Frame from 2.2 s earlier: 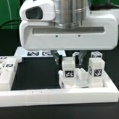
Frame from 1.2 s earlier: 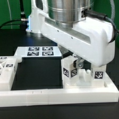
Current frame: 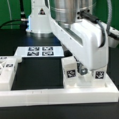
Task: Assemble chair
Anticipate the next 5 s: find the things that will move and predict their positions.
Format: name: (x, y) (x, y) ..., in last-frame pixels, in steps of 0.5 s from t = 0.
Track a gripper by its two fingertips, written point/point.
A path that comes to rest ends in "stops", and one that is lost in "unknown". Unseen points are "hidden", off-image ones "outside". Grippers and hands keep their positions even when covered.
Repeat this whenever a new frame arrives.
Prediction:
gripper: (69, 58)/(82, 71) (62, 61)/(86, 70) (56, 64)/(83, 67) (55, 68)/(82, 66) (62, 67)/(75, 66) (63, 66)/(75, 67) (65, 65)/(74, 70) (67, 65)/(73, 71) (62, 64)/(84, 72) (60, 67)/(87, 70) (59, 69)/(86, 66)

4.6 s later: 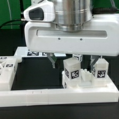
white chair leg: (72, 72) (72, 72) (72, 72) (72, 72) (73, 72) (74, 72) stops
white chair seat: (84, 81) (84, 81) (84, 81) (85, 81) (86, 82) stops
gripper: (60, 68)/(87, 69) (59, 70)/(86, 66) (66, 69)/(78, 67) (65, 69)/(78, 68) (68, 67)/(79, 70) (69, 67)/(77, 71) (65, 65)/(84, 73) (62, 69)/(89, 71) (63, 70)/(90, 68) (62, 71)/(87, 67) (69, 70)/(80, 68)

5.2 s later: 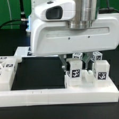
gripper: (69, 70)/(80, 68) (68, 69)/(80, 70) (68, 68)/(77, 72) (65, 67)/(82, 74) (60, 68)/(86, 72) (61, 69)/(88, 69) (61, 71)/(85, 66) (68, 70)/(78, 68) (67, 69)/(79, 69) (69, 68)/(80, 71) (66, 67)/(85, 73)

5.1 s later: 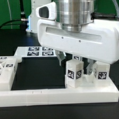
white chair leg: (75, 73) (75, 73) (74, 72) (74, 72) (73, 72) (72, 72) (72, 73) stops
white chair seat: (87, 82) (87, 81) (85, 80) (85, 80) (85, 80) (84, 80) stops
white chair leg: (102, 73) (102, 73) (100, 72) (100, 72) (100, 72) (99, 72) stops
gripper: (67, 67)/(87, 73) (64, 68)/(91, 70) (60, 71)/(86, 68) (60, 72)/(83, 66) (64, 71)/(83, 66) (68, 70)/(78, 68) (64, 70)/(76, 71) (65, 69)/(74, 73) (62, 67)/(80, 73) (57, 70)/(83, 71) (57, 71)/(83, 69)

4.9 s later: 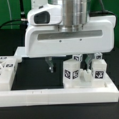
white chair leg: (71, 73) (71, 73) (71, 73) (71, 73) (72, 74) (73, 74) (74, 74) (74, 74) (74, 74) (73, 74) (71, 73)
gripper: (56, 71)/(82, 69) (59, 71)/(82, 66) (64, 70)/(77, 67) (65, 70)/(76, 69) (67, 68)/(78, 70) (66, 67)/(81, 72) (60, 68)/(86, 71) (60, 71)/(86, 69) (61, 73)/(83, 68) (67, 72)/(76, 69) (65, 71)/(76, 70)

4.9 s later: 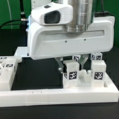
white chair leg: (71, 74) (70, 72) (68, 71) (67, 71) (68, 72) (68, 72) (68, 72) (68, 72) (67, 71) (69, 67) (66, 55)
white chair seat: (83, 81) (83, 80) (81, 80) (80, 80) (81, 80) (81, 80) (81, 80) (81, 80) (80, 80) (81, 76) (79, 66)
white chair leg: (98, 74) (97, 74) (95, 73) (94, 73) (95, 73) (95, 73) (95, 73) (95, 73) (94, 73) (96, 69) (95, 56)
gripper: (66, 72)/(76, 70) (65, 70)/(77, 70) (61, 67)/(72, 69) (58, 61)/(83, 65) (58, 57)/(84, 60) (53, 58)/(78, 60) (53, 70)/(77, 72) (53, 79)/(76, 81) (59, 80)/(70, 81) (63, 79)/(65, 79) (59, 61)/(60, 61)

